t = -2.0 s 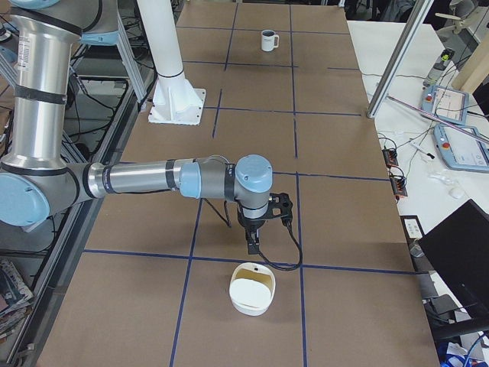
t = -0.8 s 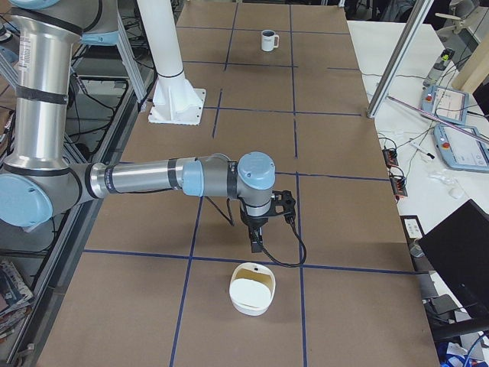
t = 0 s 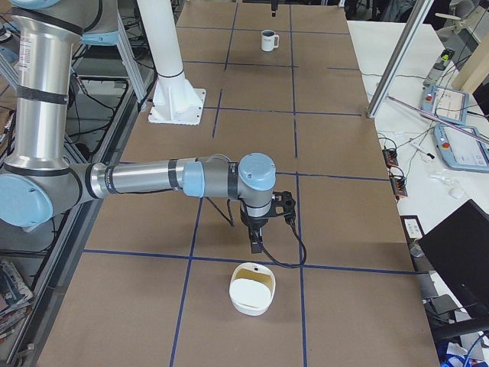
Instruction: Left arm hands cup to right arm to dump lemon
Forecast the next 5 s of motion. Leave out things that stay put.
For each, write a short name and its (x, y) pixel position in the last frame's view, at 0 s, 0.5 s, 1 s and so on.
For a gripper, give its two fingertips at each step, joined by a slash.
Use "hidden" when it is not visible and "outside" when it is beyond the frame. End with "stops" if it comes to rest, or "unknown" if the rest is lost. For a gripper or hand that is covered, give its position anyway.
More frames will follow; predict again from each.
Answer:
white mug: (268, 41) (268, 41) (268, 41) (269, 41) (269, 41) (276, 40) (280, 47) (284, 54) (286, 62) (285, 68) (281, 73)
robot's left gripper: (276, 13)/(274, 20) (275, 27)/(274, 33) (274, 30)/(273, 36) (270, 36)/(270, 39) (269, 37)/(269, 38) (275, 35)/(275, 35) (284, 37)/(284, 38) (285, 48)/(286, 48) (283, 57)/(284, 58) (282, 64)/(282, 64) (278, 69)/(279, 69)
robot's right gripper: (252, 223)/(255, 249) (252, 222)/(255, 249) (252, 222)/(255, 249) (252, 223)/(255, 249) (252, 223)/(255, 249) (259, 214)/(265, 239) (280, 182)/(296, 201) (289, 142)/(307, 154) (283, 111)/(300, 120) (268, 87)/(282, 95) (262, 78)/(275, 87)

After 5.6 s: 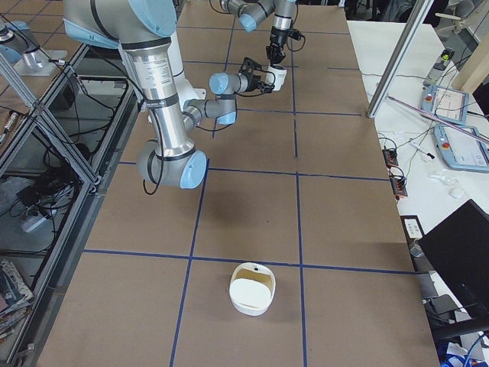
white mug: (276, 78) (274, 79) (272, 79) (271, 78) (270, 77) (270, 76) (269, 75) (277, 84) (292, 100) (307, 116) (292, 144)
robot's left gripper: (271, 72)/(272, 73) (268, 74)/(269, 74) (267, 75)/(268, 75) (267, 74)/(267, 75) (265, 73)/(265, 73) (263, 72)/(264, 72) (264, 61)/(270, 65) (273, 49)/(278, 54) (284, 36)/(284, 42) (287, 19)/(284, 26) (284, 16)/(283, 24)
robot's right gripper: (261, 78)/(274, 87) (261, 79)/(274, 87) (261, 78)/(274, 87) (261, 79)/(274, 87) (261, 78)/(274, 87) (262, 77)/(274, 85) (262, 78)/(273, 86) (264, 82)/(275, 89) (278, 96)/(288, 105) (300, 118)/(308, 130) (294, 139)/(300, 154)

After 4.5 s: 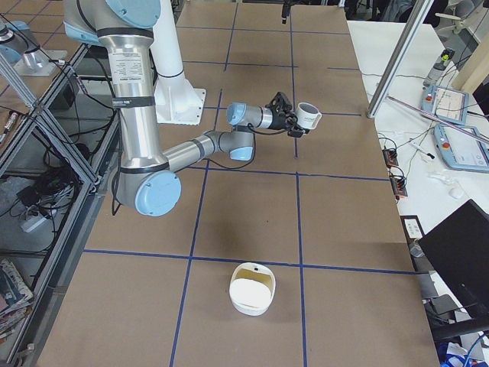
white mug: (308, 116) (292, 145) (276, 174) (265, 199) (259, 220) (253, 240) (252, 241) stops
robot's right gripper: (300, 118)/(308, 131) (293, 139)/(299, 154) (275, 159)/(278, 179) (255, 206)/(257, 229) (252, 222)/(251, 247) (255, 224)/(251, 243) (258, 225)/(253, 237) (259, 228)/(254, 232) (253, 236)/(249, 232) (250, 241)/(247, 234) (253, 240)/(250, 232)

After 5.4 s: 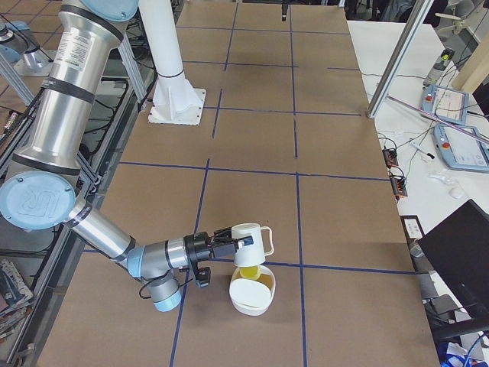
white mug: (249, 245) (249, 244) (248, 244) (250, 241) (252, 236) (271, 220) (289, 203) (308, 187) (321, 167) (319, 140) (310, 105)
robot's left gripper: (285, 16)/(284, 23) (285, 16)/(284, 23) (285, 16)/(284, 23) (285, 16)/(284, 23) (285, 16)/(284, 23) (284, 17)/(283, 24) (284, 17)/(283, 24) (285, 17)/(284, 24) (287, 18)/(286, 25) (290, 24)/(291, 31) (292, 32)/(296, 38)
robot's right gripper: (254, 239)/(252, 230) (254, 239)/(252, 230) (254, 238)/(251, 231) (251, 228)/(249, 232) (255, 220)/(253, 233) (271, 200)/(268, 222) (289, 194)/(290, 220) (301, 186)/(310, 208) (314, 168)/(327, 183) (313, 142)/(324, 153) (305, 107)/(313, 116)

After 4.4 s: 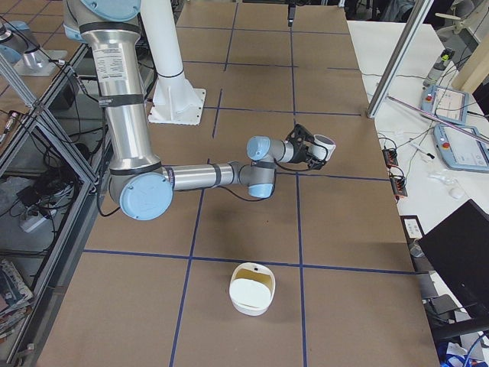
white mug: (322, 148) (313, 114) (304, 88) (295, 82) (289, 77) (288, 75) (288, 74) (287, 74) (287, 75) (288, 76) (290, 79)
robot's left gripper: (289, 22)/(290, 29) (291, 31)/(294, 37) (292, 38)/(297, 44) (287, 46)/(292, 52) (287, 52)/(293, 58) (286, 60)/(290, 65) (284, 63)/(287, 67) (283, 65)/(286, 68) (284, 67)/(285, 68) stops
robot's right gripper: (313, 150)/(325, 162) (307, 115)/(316, 124) (298, 89)/(304, 97) (289, 82)/(294, 89) (284, 78)/(290, 85) (284, 77)/(289, 84) (283, 77)/(289, 84) (283, 77)/(289, 84) (283, 77)/(288, 84) stops

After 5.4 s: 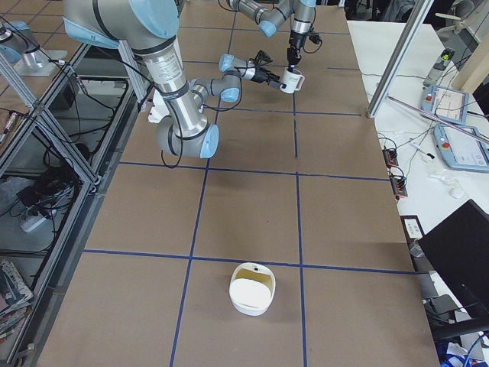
white mug: (292, 81) (305, 70) (297, 54) (286, 38) (277, 28) (274, 31) (272, 33) (270, 36) stops
robot's left gripper: (290, 73)/(290, 73) (304, 62)/(304, 62) (306, 39)/(306, 39) (289, 25)/(289, 25) (274, 20)/(274, 21) (273, 23)/(273, 24) (272, 29)/(272, 29) (271, 32)/(271, 32) (271, 29)/(270, 34) (274, 11)/(271, 17) outside/(269, 1)
robot's right gripper: (280, 79)/(286, 87) (279, 77)/(286, 86) (285, 75)/(292, 85) (302, 96)/(310, 107) (315, 118)/(322, 133) (324, 136)/(331, 153) (328, 144)/(338, 162) (325, 150)/(336, 168) (320, 166)/(329, 185) (312, 192)/(323, 213) (289, 219)/(298, 246)

